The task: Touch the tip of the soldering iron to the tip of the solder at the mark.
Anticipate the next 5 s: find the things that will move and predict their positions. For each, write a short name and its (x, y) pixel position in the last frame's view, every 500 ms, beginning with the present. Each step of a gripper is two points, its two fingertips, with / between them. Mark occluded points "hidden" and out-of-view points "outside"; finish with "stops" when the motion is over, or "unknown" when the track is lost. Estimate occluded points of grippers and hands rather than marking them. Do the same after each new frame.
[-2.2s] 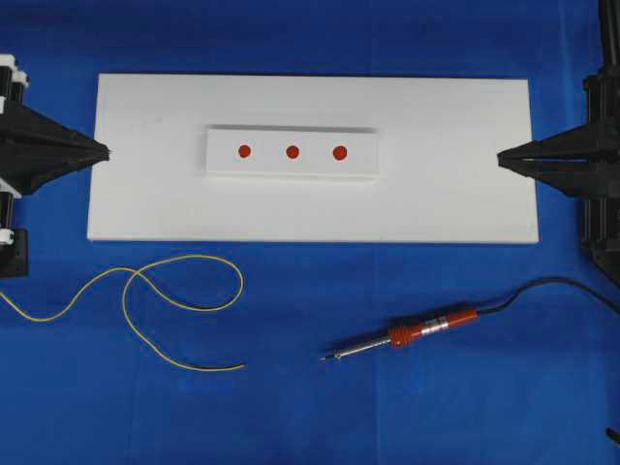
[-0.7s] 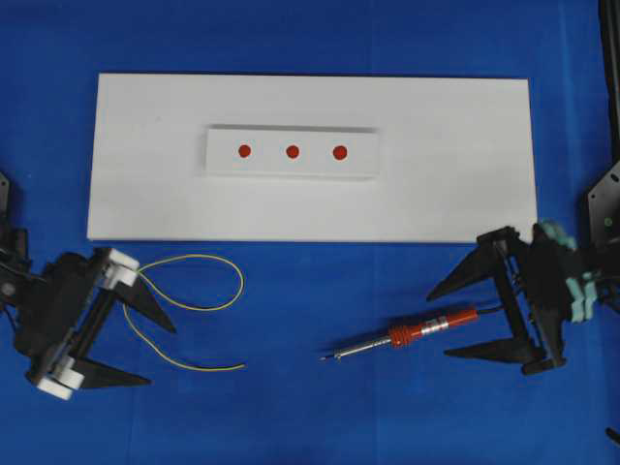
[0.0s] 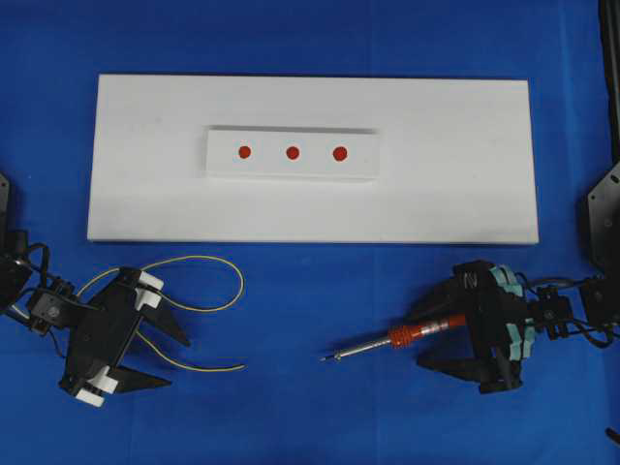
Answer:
yellow solder wire: (140, 306) (140, 306) (140, 307) (139, 304) (131, 284) (134, 251) (136, 237) (138, 228) (133, 228) (125, 227) (125, 228)
red-handled soldering iron: (409, 333) (409, 327) (411, 320) (414, 311) (417, 287) (412, 223) (411, 166) (410, 129) (406, 130) (400, 131) (398, 132)
robot's left gripper: (185, 347)/(162, 391) (176, 360)/(169, 374) (176, 366)/(173, 371) (173, 360)/(170, 367) (167, 325)/(165, 332) (207, 216)/(208, 222) (215, 158)/(217, 164) (215, 156)/(216, 162) (208, 156)/(210, 162) (171, 159)/(173, 165) (179, 166)/(181, 172)
robot's right gripper: (425, 368)/(417, 315) (424, 332)/(423, 324) (421, 329)/(420, 322) (428, 319)/(427, 311) (434, 303)/(432, 295) (422, 220)/(423, 212) (419, 143)/(422, 136) (418, 142)/(421, 135) (418, 142)/(421, 135) (407, 145)/(409, 138) (406, 145)/(409, 138)

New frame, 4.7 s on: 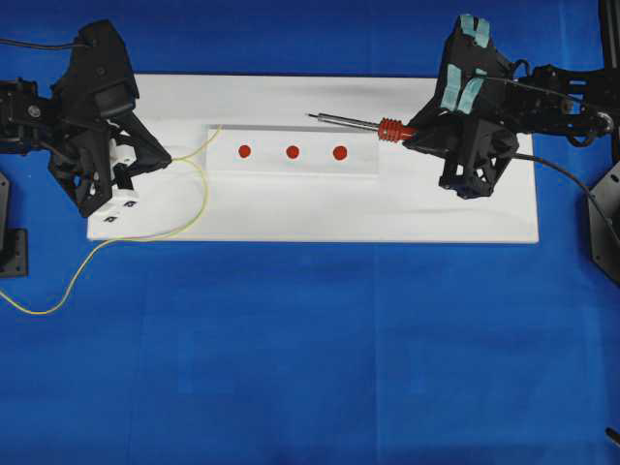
red-handled soldering iron: (398, 132) (398, 132) (397, 134) (368, 141) (343, 150) (331, 156) stops
robot's left gripper: (170, 158)/(172, 163) (191, 171)/(193, 177) (197, 180)/(199, 185) stops
robot's right gripper: (407, 145)/(409, 138) (407, 146)/(409, 138) (406, 148)/(408, 141) (383, 154)/(385, 147) (349, 165)/(350, 158) (337, 167)/(339, 160) stops

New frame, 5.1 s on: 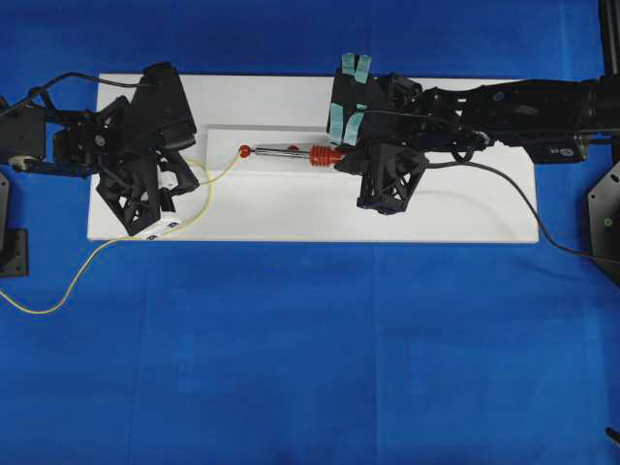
yellow solder wire: (128, 232) (122, 228) (116, 226) (116, 226) (123, 227) (140, 228) (145, 228) stops
red-handled soldering iron: (328, 156) (328, 156) (331, 152) (379, 148) (392, 150) (391, 151) (391, 154) (384, 157) (378, 160) stops
robot's left gripper: (197, 182)/(199, 188) (163, 175)/(164, 180) (141, 170)/(142, 176) (141, 171)/(142, 177) (164, 171)/(166, 176) (238, 179)/(239, 185) (250, 183)/(252, 189) stops
robot's right gripper: (336, 169)/(338, 162) (336, 169)/(338, 162) (339, 164)/(341, 157) (402, 163)/(404, 155) (403, 164)/(404, 156) (402, 165)/(404, 157) (404, 166)/(406, 159) (389, 169)/(391, 162) stops

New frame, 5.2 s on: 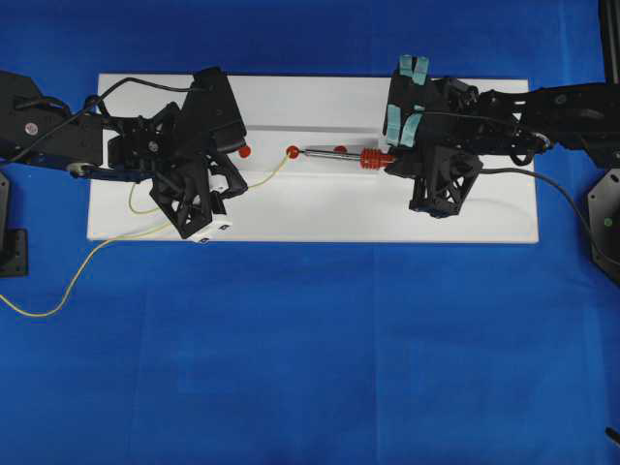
yellow solder wire: (145, 228) (145, 228) (145, 228) (144, 227) (138, 227) (126, 227) (126, 227) (129, 226) (148, 226) (164, 226) (167, 226)
red-handled soldering iron: (378, 159) (377, 159) (377, 159) (377, 159) (377, 159) (377, 159) (403, 156) (431, 162) stops
robot's left gripper: (249, 185)/(250, 190) (248, 185)/(249, 191) (248, 185)/(250, 190) (248, 185)/(250, 191) (223, 178)/(225, 183) (185, 175)/(186, 181) (184, 175)/(186, 180) (191, 175)/(192, 181) (257, 174)/(258, 179) (300, 190)/(302, 196) (302, 187)/(304, 193)
robot's right gripper: (387, 172)/(389, 165) (386, 172)/(388, 165) (386, 172)/(388, 165) (386, 172)/(388, 165) (386, 172)/(388, 165) (386, 172)/(388, 165) (415, 168)/(416, 161) (443, 175)/(445, 168) stops

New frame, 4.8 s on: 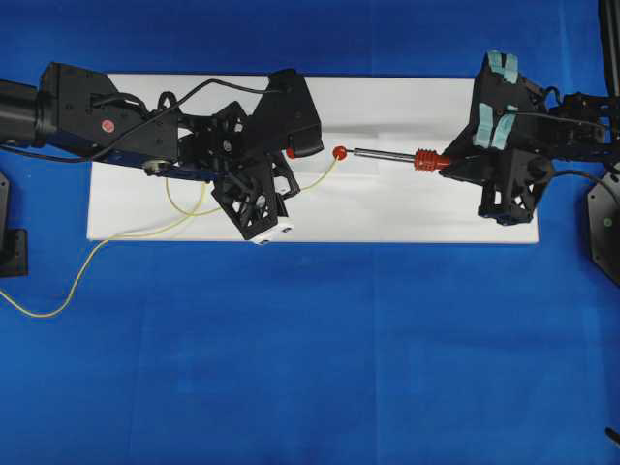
yellow solder wire: (167, 226) (167, 226) (167, 226) (167, 226) (167, 226) (167, 226) (167, 226) (167, 226) (152, 222) (136, 226) (126, 231)
red-handled soldering iron: (432, 162) (434, 159) (425, 162) (425, 162) (425, 162) (425, 162) (425, 162) (425, 162) (425, 162) (425, 159) (451, 149)
robot's left gripper: (302, 187)/(304, 192) (302, 187)/(304, 193) (301, 187)/(303, 193) (301, 186)/(303, 191) (300, 184)/(302, 189) (300, 184)/(302, 189) (300, 184)/(302, 189) (300, 184)/(302, 189) (257, 170)/(259, 176) (213, 177)/(214, 183) (167, 177)/(168, 183)
robot's right gripper: (444, 174)/(445, 167) (443, 172)/(445, 165) (435, 175)/(437, 168) (435, 174)/(437, 167) (435, 175)/(437, 168) (435, 175)/(437, 168) (435, 175)/(437, 168) (435, 175)/(437, 168) (435, 175)/(437, 168) (435, 173)/(437, 167) (473, 158)/(475, 150)

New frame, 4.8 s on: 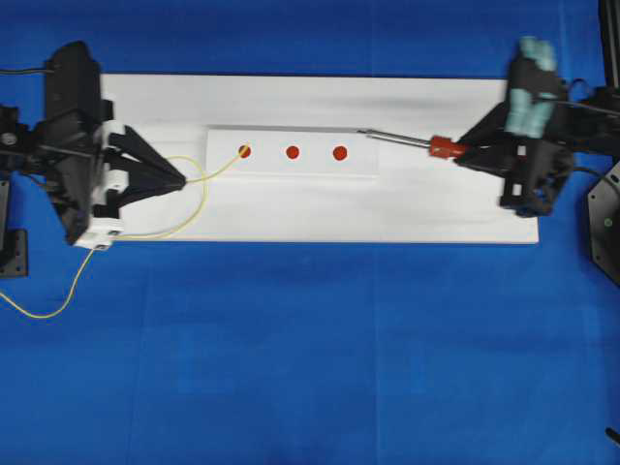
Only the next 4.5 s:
yellow solder wire: (129, 229) (122, 235) (125, 276) (130, 299) stops
red-handled soldering iron: (449, 148) (456, 151) (439, 260) (405, 326) (395, 342) (393, 349) stops
robot's left gripper: (185, 178)/(186, 185) (161, 185)/(161, 192) (153, 294)/(151, 301) (171, 363)/(168, 370) (181, 359)/(177, 369) (184, 338)/(166, 388) (158, 303)/(136, 359) (108, 186)/(93, 247) (86, 163)/(80, 219) (85, 164)/(80, 219)
robot's right gripper: (457, 163)/(459, 155) (470, 158)/(471, 150) (457, 280)/(455, 271) (416, 338)/(414, 330) (402, 356)/(401, 348) (404, 388)/(395, 325) (421, 344)/(405, 276) (490, 220)/(484, 150) (500, 189)/(507, 130) (498, 190)/(505, 134)

